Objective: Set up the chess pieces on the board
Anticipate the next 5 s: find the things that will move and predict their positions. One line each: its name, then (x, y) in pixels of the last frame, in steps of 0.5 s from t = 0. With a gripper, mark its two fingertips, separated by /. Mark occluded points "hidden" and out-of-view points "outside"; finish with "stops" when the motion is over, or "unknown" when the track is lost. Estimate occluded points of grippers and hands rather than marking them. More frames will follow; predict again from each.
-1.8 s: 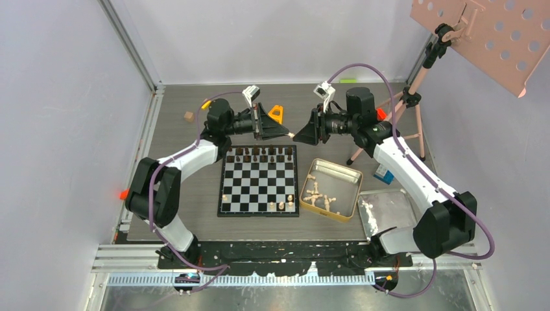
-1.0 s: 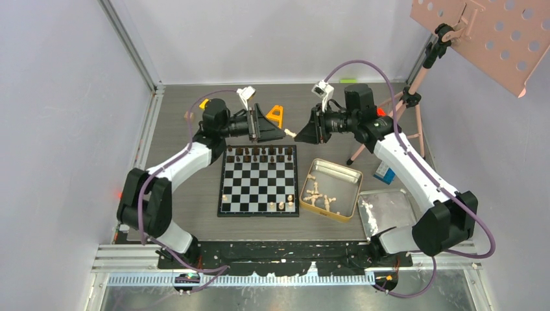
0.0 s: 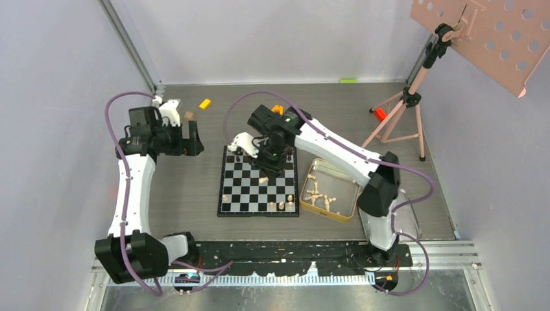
robot's left gripper: (179, 146)/(203, 147) (159, 154)/(185, 152) (149, 155)/(176, 152) stops
robot's right gripper: (271, 178)/(272, 175) (266, 190)/(266, 187) (262, 197)/(261, 193) (261, 197)/(260, 194) (258, 201)/(257, 197) stops

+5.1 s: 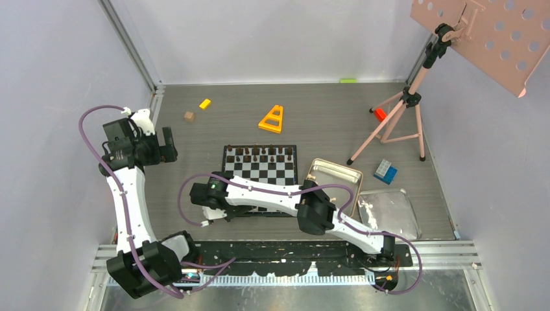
light wooden chess king: hidden hidden (311, 198) (311, 198) (311, 198) (311, 198) (313, 199) (317, 197) (324, 190) (324, 179) (315, 165)
light wooden chess pawn: hidden hidden hidden (315, 186) (315, 186) (315, 187) hidden hidden hidden hidden (328, 178)
robot's left gripper: (149, 156)/(176, 152) (149, 156)/(176, 152) (146, 147)/(173, 144) (156, 128)/(179, 124) (179, 136)/(199, 135) (182, 139)/(202, 137) (181, 139)/(201, 137) (180, 139)/(200, 138) (181, 139)/(201, 138) (182, 140)/(201, 139) (193, 141)/(211, 143)
robot's right gripper: (256, 204)/(255, 200) (258, 207)/(253, 196) (259, 193)/(257, 177) (295, 160)/(302, 147) (320, 165)/(329, 160) (314, 179)/(323, 175) (311, 190)/(319, 184) (315, 189)/(321, 186) (323, 182)/(326, 180) (326, 182)/(328, 179) (323, 168)/(326, 165)

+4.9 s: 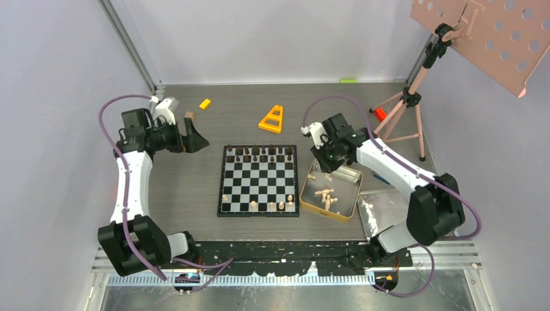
light wooden chess king: (315, 165) (312, 161) (282, 173) (266, 184) (262, 189) (262, 194) hidden hidden (262, 197) stops
robot's left gripper: (190, 141)/(208, 142) (224, 141)/(238, 152) (228, 135)/(241, 145) (224, 133)/(238, 141) (222, 132)/(237, 141) (221, 134)/(237, 143) (228, 146)/(243, 160) (254, 172)/(263, 190) (260, 185)/(265, 197) (264, 189)/(266, 194) (266, 197)/(267, 201)
robot's right gripper: (324, 170)/(326, 168) (314, 159)/(316, 157) (277, 169)/(279, 166) (263, 188)/(263, 185) (260, 192)/(261, 188) (261, 197)/(263, 185) (270, 161)/(275, 150) (313, 140)/(322, 134) (321, 144)/(330, 140) stops

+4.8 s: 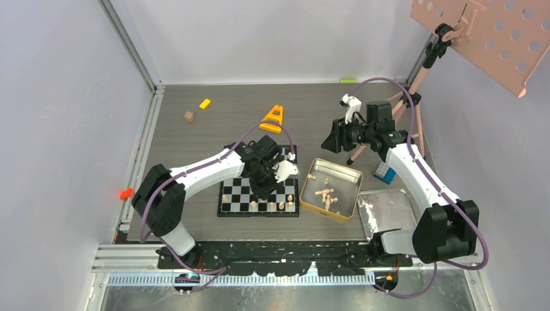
light wooden chess pawn: (327, 181) (327, 181) (327, 181) (327, 181) (327, 181) hidden (327, 181) hidden hidden hidden (280, 198)
robot's left gripper: (265, 195)/(266, 198) (265, 202)/(266, 205) (265, 202)/(266, 206) (264, 198)/(266, 211) (263, 182)/(268, 204) (251, 167)/(259, 190) (246, 166)/(255, 188) (231, 158)/(245, 178) (193, 153)/(214, 161) (185, 153)/(207, 159) (187, 153)/(209, 159)
robot's right gripper: (323, 145)/(330, 142) (323, 146)/(331, 143) (323, 146)/(331, 143) (324, 150)/(331, 147) (327, 181)/(334, 174) (327, 187)/(333, 181) (324, 181)/(327, 178) (316, 171)/(317, 170) (283, 190)/(283, 188) (278, 197)/(278, 196) (279, 197)/(280, 196)

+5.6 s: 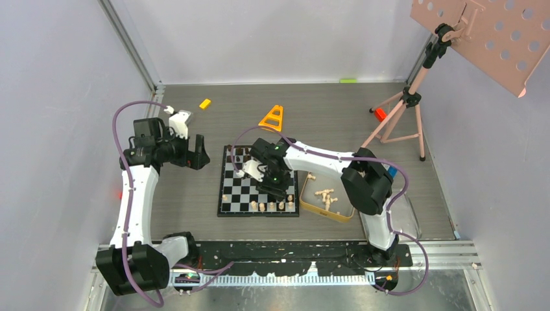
light wooden chess piece: (320, 192) (320, 192) (320, 192) (320, 192) (320, 192) (321, 189) (323, 184) (324, 178) stops
robot's left gripper: (187, 153)/(209, 159) (189, 153)/(210, 159) (199, 152)/(217, 161) (204, 153)/(221, 162) (206, 154)/(222, 162) (215, 154)/(230, 165) (263, 156)/(271, 168) (314, 167)/(317, 172) (323, 171)/(325, 171) stops
robot's right gripper: (280, 200)/(282, 191) (283, 177)/(287, 167) (333, 183)/(338, 176) (332, 190)/(337, 182) (329, 195)/(332, 187) (334, 191)/(334, 189) (334, 184)/(334, 183) stops

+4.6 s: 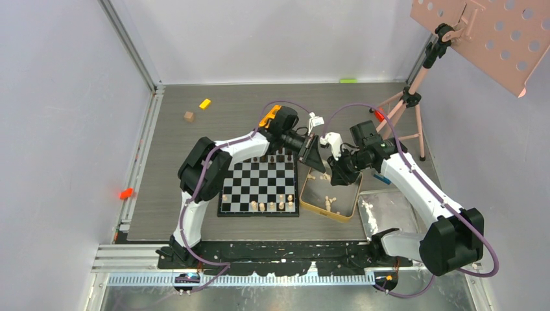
light wooden chess piece: (327, 177) (327, 176) (321, 183) (320, 192) (321, 195) (323, 197) (322, 198) (321, 198) (321, 198) (317, 197) (308, 197)
robot's left gripper: (324, 170)/(326, 171) (325, 171)/(325, 171) (319, 177)/(319, 177) (319, 187)/(319, 188) (320, 191)/(320, 192) (324, 193)/(323, 194) (321, 194)/(321, 195) (322, 194)/(321, 196) (322, 194)/(321, 195) (319, 195)/(319, 196) (301, 182)/(301, 183)
robot's right gripper: (332, 183)/(333, 181) (333, 182)/(334, 181) (343, 188)/(344, 186) (342, 189)/(349, 183) (339, 169)/(345, 167) (321, 176)/(326, 176) (315, 184)/(321, 184) (312, 187)/(316, 187) (312, 190)/(314, 190) (318, 181)/(319, 181) (329, 167)/(331, 166)

